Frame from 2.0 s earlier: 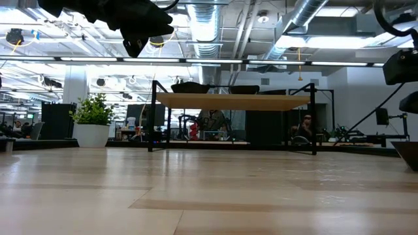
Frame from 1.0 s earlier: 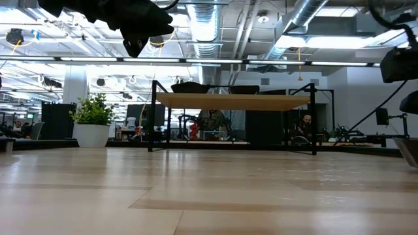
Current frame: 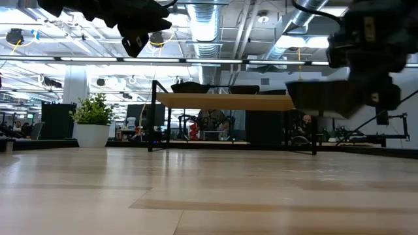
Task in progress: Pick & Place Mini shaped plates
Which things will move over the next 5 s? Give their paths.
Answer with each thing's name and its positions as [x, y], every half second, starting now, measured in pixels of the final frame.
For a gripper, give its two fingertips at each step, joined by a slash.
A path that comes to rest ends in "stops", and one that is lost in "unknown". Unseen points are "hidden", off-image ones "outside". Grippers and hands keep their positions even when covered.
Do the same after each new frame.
small black plate: [323, 99] [280, 91] [226, 84] [193, 79] [189, 78] [187, 77] [187, 76] [187, 76] [186, 77] [184, 77] [182, 78]
robot's left gripper: [170, 25]/[168, 15] [175, 5]/outside [181, 34]/[175, 30] [176, 41]/[168, 41] [172, 57]/[161, 57] [173, 68]/[162, 70] [173, 68]/[162, 70] [170, 68]/[166, 69] [170, 67]/[167, 67] [171, 66]/[169, 66] [172, 64]/[170, 64]
robot's right gripper: [342, 105]/[342, 105] [299, 96]/[299, 96] [228, 79]/[228, 79] [209, 90]/[209, 90] [205, 86]/[205, 86] [205, 86]/[205, 86] [203, 84]/[203, 84] [203, 84]/[203, 84] [203, 84]/[203, 84] [203, 84]/[203, 84] [200, 80]/[203, 86]

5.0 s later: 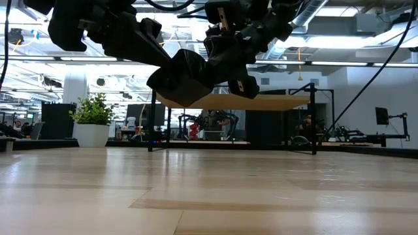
small black plate: [182, 78] [196, 138] [199, 149] stops
robot's left gripper: [172, 64]/[170, 64] [170, 62]/[169, 62] [174, 65]/[172, 65] [198, 94]/[192, 92] [170, 116]/[161, 115] [172, 122]/[162, 121] [184, 116]/[175, 116] [190, 120]/[181, 121] [193, 128]/[186, 129] [192, 128]/[185, 129] [188, 133]/[178, 135]
robot's right gripper: [200, 80]/[203, 86] [199, 78]/[203, 87] [207, 78]/[210, 86] [236, 51]/[238, 59] [241, 20]/[243, 30] [250, 9]/[252, 21] outside/[263, 8] outside outside outside outside

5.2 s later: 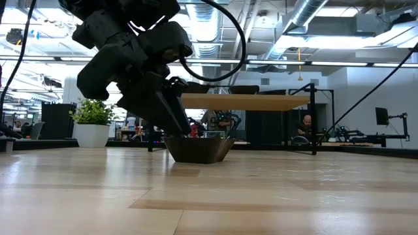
small black plate: [199, 149] [199, 149] [199, 149] [199, 149] [198, 149] [201, 137] [205, 111] [203, 58] [196, 28] [186, 39] [184, 55]
robot's left gripper: [189, 132]/[179, 134] [194, 138]/[184, 141] [190, 142]/[181, 144] [188, 142]/[184, 144] [187, 142]/[187, 142] [186, 142]/[186, 142] [196, 99]/[196, 99] [194, 45]/[194, 45] [186, 15]/[186, 15] [181, 32]/[181, 32] [180, 58]/[180, 58]
robot's right gripper: outside outside outside outside outside outside outside outside outside [272, 11]/[276, 14] [243, 26]/[244, 30]

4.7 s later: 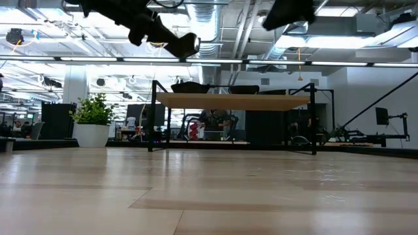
small black plate: [183, 46] [185, 60] [187, 74] [189, 76] [188, 86] stops
robot's left gripper: [179, 40]/[179, 40] [182, 65]/[182, 66] [180, 71]/[180, 71] [181, 74]/[180, 74] [180, 74]/[178, 76] [179, 59]/[178, 63] [174, 33]/[175, 33] [164, 11]/[162, 5] outside outside outside
robot's right gripper: [265, 23]/[268, 26] [240, 40]/[240, 44] [231, 55]/[232, 58] [230, 52]/[231, 55] [231, 53]/[232, 56] [230, 53]/[231, 56] [231, 44]/[232, 49] [285, 4]/[284, 12] outside/[346, 1] outside outside

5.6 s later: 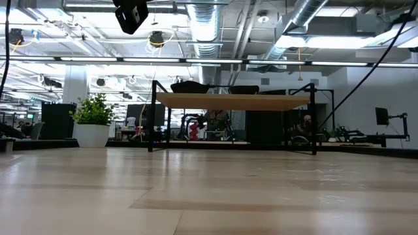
small black plate: hidden hidden hidden hidden hidden hidden [336, 106] [272, 56] [229, 38] [219, 48] [216, 52]
robot's left gripper: outside outside outside outside outside outside outside outside [183, 6]/[181, 4] outside [174, 6]/[175, 5]
robot's right gripper: outside outside outside outside outside outside [395, 98]/[395, 98] [276, 47]/[276, 47] [243, 29]/[243, 29] [233, 52]/[233, 52] [228, 52]/[228, 52]

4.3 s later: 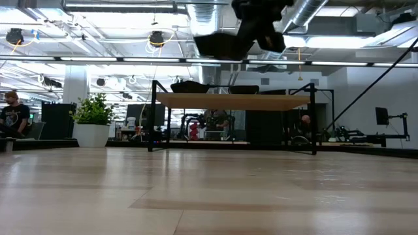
small black plate: [221, 46] [217, 50] [206, 50] [194, 62] [192, 73] [191, 81] [189, 86] stops
robot's left gripper: outside [164, 2]/[166, 2] [177, 15]/[178, 13] [165, 26]/[170, 26] [157, 27]/[161, 25] [159, 26]/[162, 24] [158, 26]/[162, 25] [153, 20]/[155, 13] outside [112, 22]/[107, 8] [109, 44]/[104, 31]
robot's right gripper: [236, 45]/[236, 45] [228, 52]/[228, 52] [221, 44]/[221, 44] [202, 58]/[202, 58] [204, 72]/[204, 72] [203, 72]/[203, 72] [200, 69]/[202, 73] [205, 21]/[206, 24] outside outside outside

